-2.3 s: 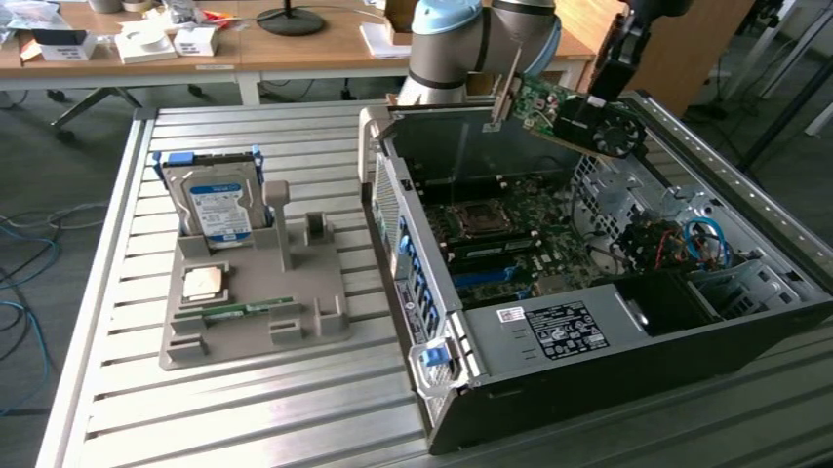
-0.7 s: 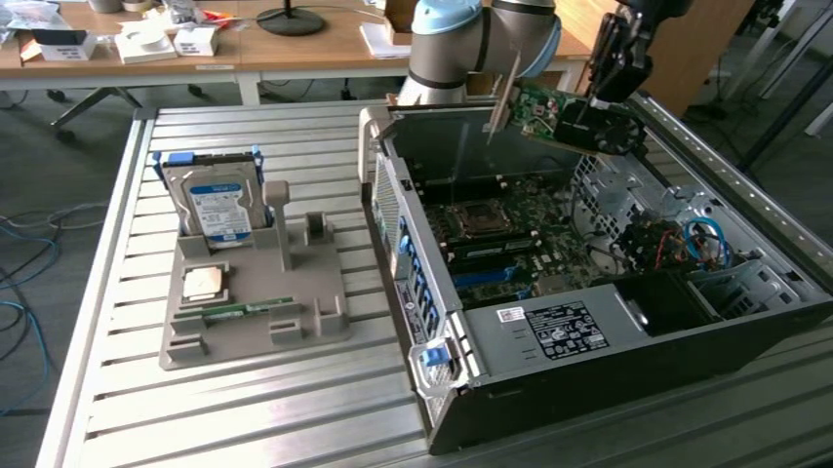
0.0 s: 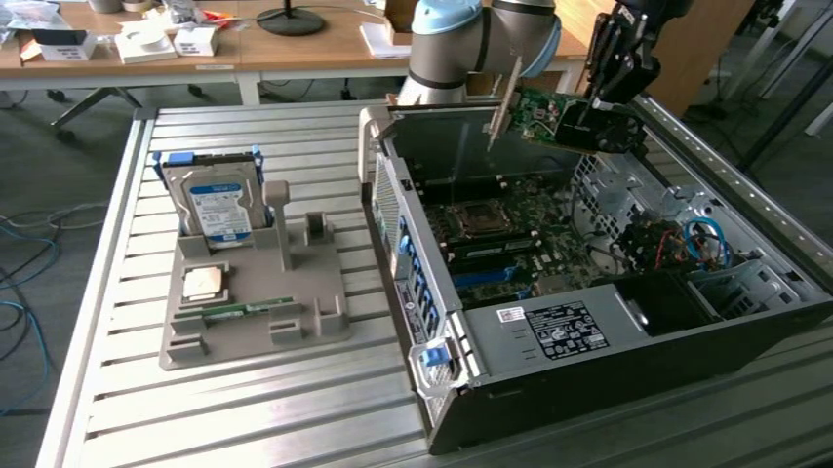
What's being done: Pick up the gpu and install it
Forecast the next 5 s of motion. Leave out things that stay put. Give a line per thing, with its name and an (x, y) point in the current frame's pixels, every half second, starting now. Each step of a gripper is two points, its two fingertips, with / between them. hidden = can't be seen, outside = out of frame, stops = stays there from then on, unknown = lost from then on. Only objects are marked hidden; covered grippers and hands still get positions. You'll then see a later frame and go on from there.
green graphics card with black fan: (570, 120) (569, 120) (568, 121) (567, 121) (566, 122) (565, 123) (564, 124) (561, 126) (559, 129) stops

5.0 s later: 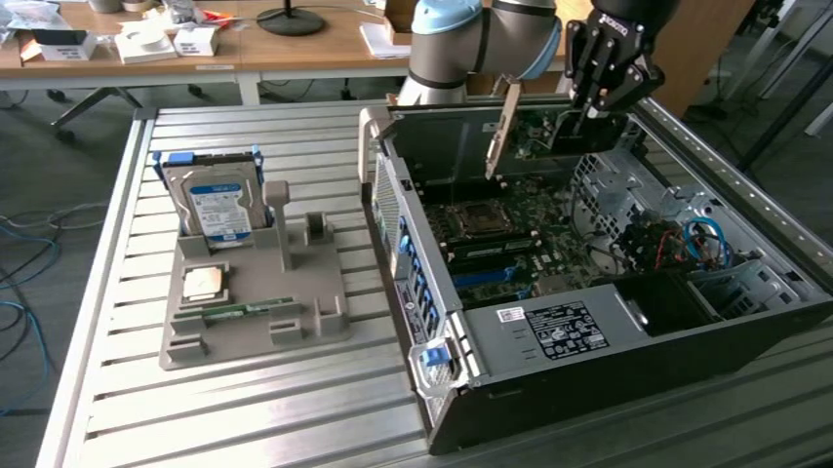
green graphics card with black fan: (556, 133) (557, 134) (558, 136) (559, 138) (560, 140) (560, 142) (559, 145) (557, 148) (556, 152) (554, 156) (552, 160)
gripper: (574, 121)/(582, 129) (574, 121)/(582, 130) (575, 122)/(582, 131) (577, 126)/(585, 134) (578, 128)/(586, 136) (578, 131)/(586, 140) (577, 134)/(585, 143) (577, 134)/(585, 143) (576, 138)/(583, 146) (572, 144)/(580, 153) (570, 149)/(577, 158)

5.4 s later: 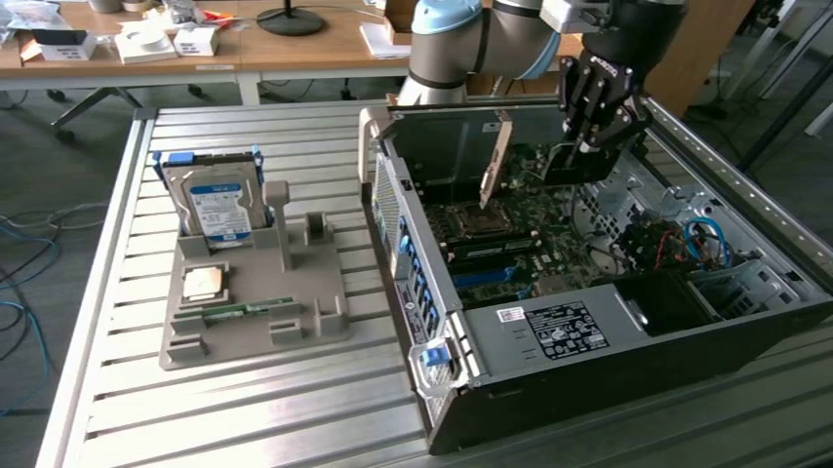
green graphics card with black fan: (551, 164) (549, 168) (547, 172) (546, 175) (544, 178) (541, 181) (539, 182) stops
gripper: (568, 152)/(575, 161) (567, 154)/(574, 163) (565, 160)/(572, 169) (564, 162)/(571, 171) (562, 167)/(569, 176) (559, 171)/(566, 180) (558, 173)/(564, 182) stops

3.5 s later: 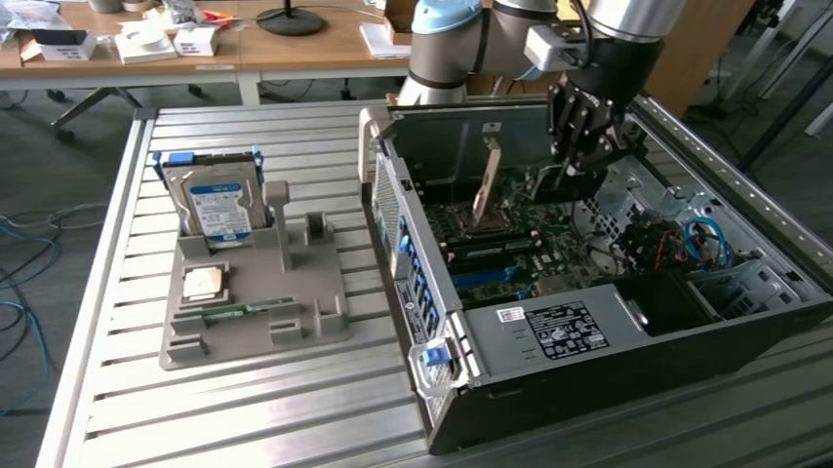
green graphics card with black fan: (538, 183) (537, 184) (536, 185) (535, 187) (535, 187) (534, 189) (531, 194) (526, 197) (523, 200) stops
gripper: (557, 173)/(564, 182) (555, 175)/(562, 184) (554, 176)/(560, 185) (554, 176)/(561, 185) (554, 176)/(561, 185) (554, 178)/(560, 187) (551, 183)/(557, 192) (546, 187)/(552, 196) (542, 189)/(548, 199) stops

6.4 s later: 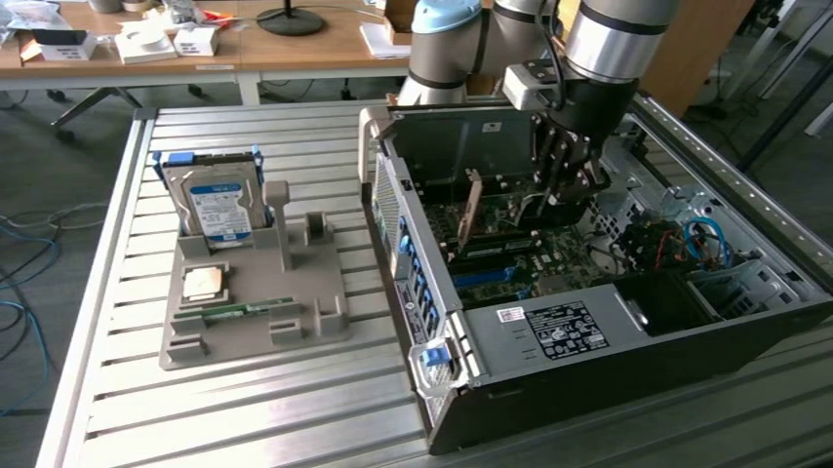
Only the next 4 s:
green graphics card with black fan: (521, 212) (519, 214) (518, 216) (517, 218) (515, 220) (513, 220) (513, 222) (511, 226) (508, 229)
gripper: (541, 201)/(546, 210) (540, 202)/(546, 211) (538, 207)/(544, 216) (537, 209)/(543, 219) (535, 210)/(541, 219) (532, 210)/(538, 220) (533, 212)/(539, 222) (531, 215)/(537, 224) (529, 219)/(534, 229)

